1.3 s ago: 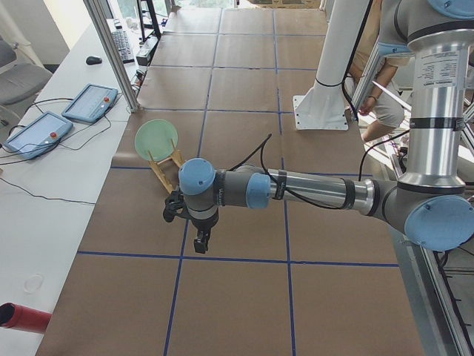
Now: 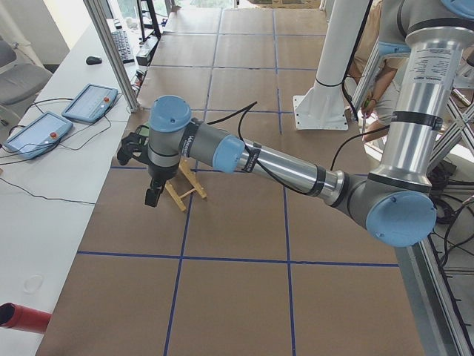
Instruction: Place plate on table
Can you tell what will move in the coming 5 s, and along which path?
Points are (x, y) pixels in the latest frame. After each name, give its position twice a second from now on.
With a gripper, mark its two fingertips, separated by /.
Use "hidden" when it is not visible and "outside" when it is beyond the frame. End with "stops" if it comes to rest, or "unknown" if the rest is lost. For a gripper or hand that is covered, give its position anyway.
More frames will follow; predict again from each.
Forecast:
pale green plate: (156, 140) (156, 140) (156, 140) (156, 141) (155, 141) (154, 142) (154, 129) (162, 112) (180, 103) (211, 115) (231, 129)
black robot gripper: (150, 205)/(153, 200) (140, 161)/(142, 156) (145, 145)/(149, 140) (149, 138)/(154, 133) (152, 135)/(155, 132) (154, 133)/(157, 130) (155, 117)/(158, 115) (161, 97)/(165, 95) (176, 87)/(180, 85) (199, 102)/(203, 99) (214, 114)/(221, 113)

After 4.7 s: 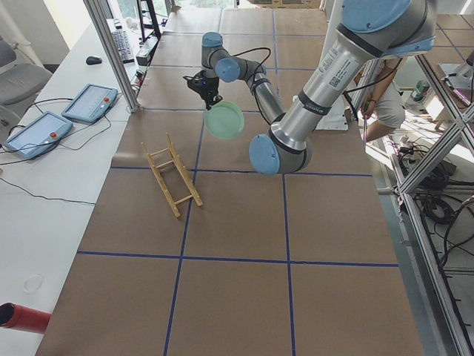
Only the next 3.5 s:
pale green plate: (224, 120) (236, 136) (241, 141) stops
black robot gripper: (209, 108)/(213, 105) (218, 117)/(226, 120) (203, 140)/(212, 142) (176, 170)/(182, 168) (150, 199)/(153, 194) (183, 253)/(184, 247) (199, 274)/(200, 268) (204, 276)/(204, 270)

